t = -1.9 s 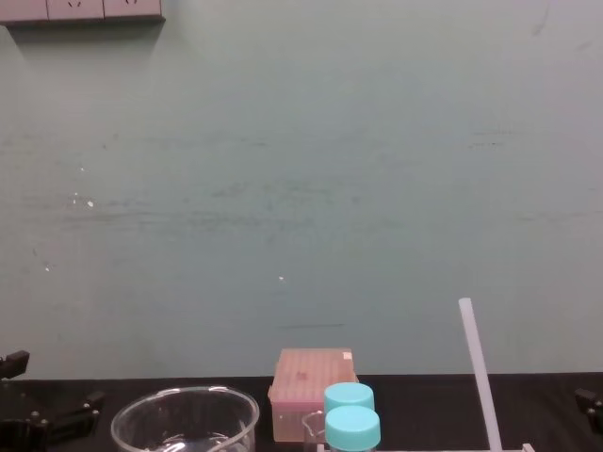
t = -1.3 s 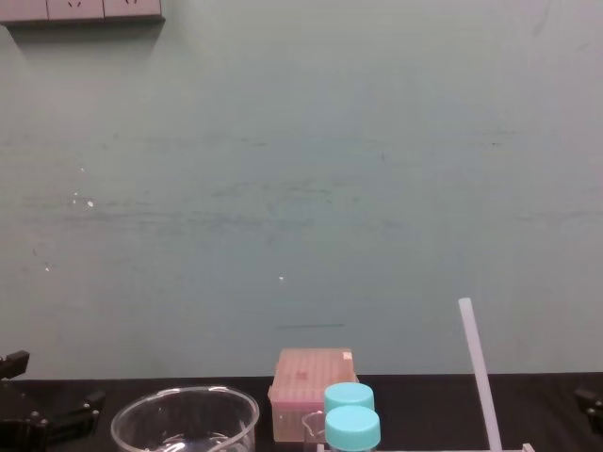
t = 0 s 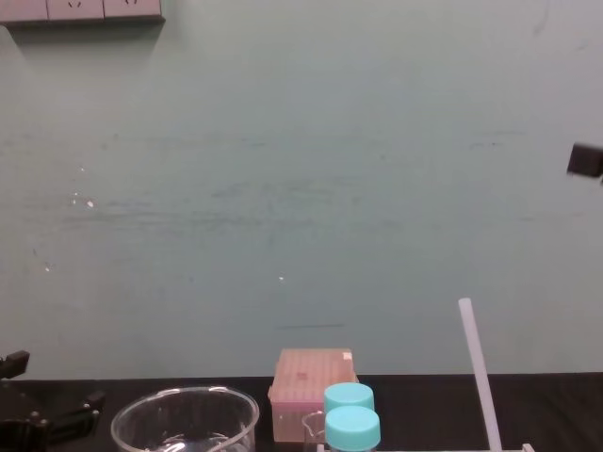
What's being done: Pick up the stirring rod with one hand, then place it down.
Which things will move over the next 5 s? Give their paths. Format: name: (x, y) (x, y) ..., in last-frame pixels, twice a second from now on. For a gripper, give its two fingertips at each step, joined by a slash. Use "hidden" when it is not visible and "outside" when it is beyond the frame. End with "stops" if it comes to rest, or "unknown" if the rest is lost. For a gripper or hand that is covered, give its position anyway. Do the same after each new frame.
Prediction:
white stirring rod: (493, 436) (493, 436) (493, 436) (493, 436) (493, 436) (493, 436) (493, 436) (493, 433) (495, 425) (496, 401) (503, 284)
right black gripper: (571, 158)/(601, 146) (545, 277)/(560, 248) (504, 345)/(521, 309) (474, 376)/(500, 335) (466, 390)/(492, 349) (466, 386)/(488, 354) (467, 382)/(484, 359) (470, 376)/(483, 360) (476, 367)/(486, 357) (483, 340)/(491, 334) (498, 217)/(504, 214)

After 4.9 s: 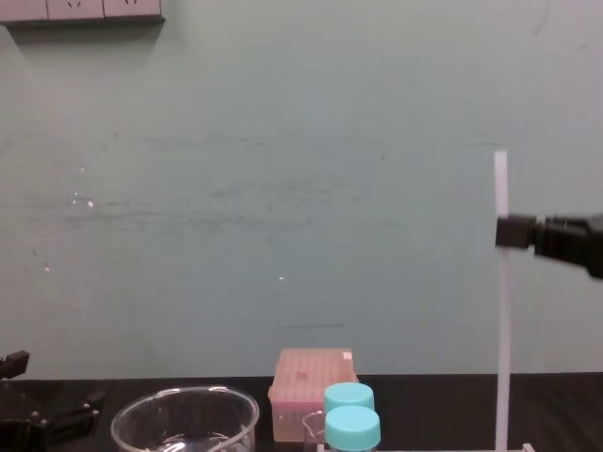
white stirring rod: (504, 301) (499, 214) (491, 217) (483, 220) (477, 222) stops
right black gripper: (498, 233)/(505, 230) (495, 153)/(502, 152) (486, 160)/(494, 158) (477, 167)/(486, 165) (471, 171)/(481, 169) stops

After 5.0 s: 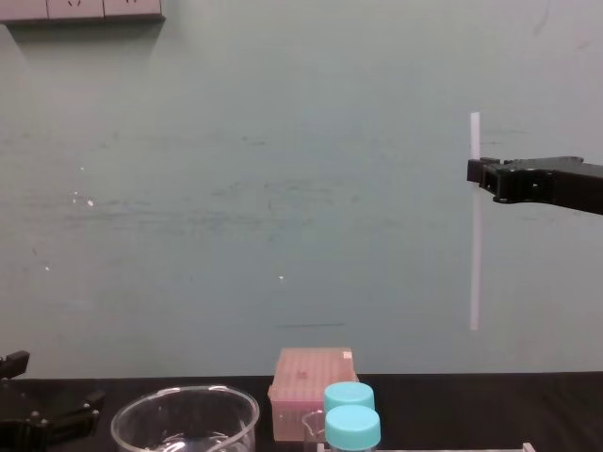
white stirring rod: (476, 221) (476, 221) (508, 207) (533, 205) (528, 250) (522, 296) (516, 338) (508, 376) (499, 399) (496, 410) (497, 417)
right black gripper: (469, 170)/(481, 169) (469, 170)/(481, 169) (503, 144)/(511, 142) (528, 132)/(535, 130) (521, 178)/(527, 176) (513, 225)/(520, 222) (506, 268)/(512, 264) (496, 307)/(503, 303) (486, 334)/(492, 328) (483, 346)/(490, 341) (485, 354)/(491, 348)

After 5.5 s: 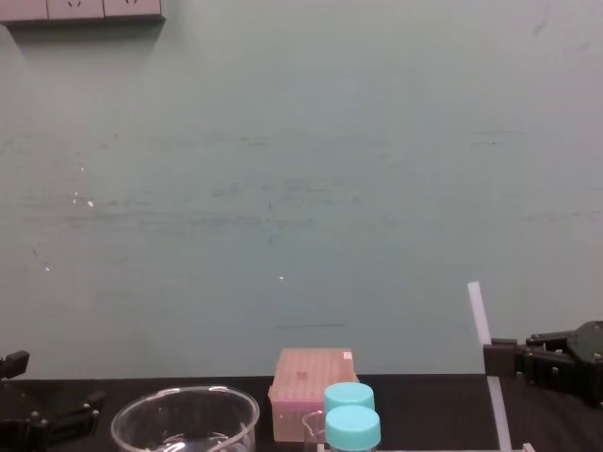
white stirring rod: (500, 422) (496, 423) (492, 425) (487, 427) (479, 432) (473, 437) stops
right black gripper: (487, 361)/(494, 354) (482, 363)/(491, 351) (477, 366)/(488, 348) (471, 357)/(485, 335) (462, 302)/(481, 283) (449, 196)/(477, 186) (474, 195)/(533, 181) (485, 231)/(557, 216) (485, 253)/(557, 238) stops

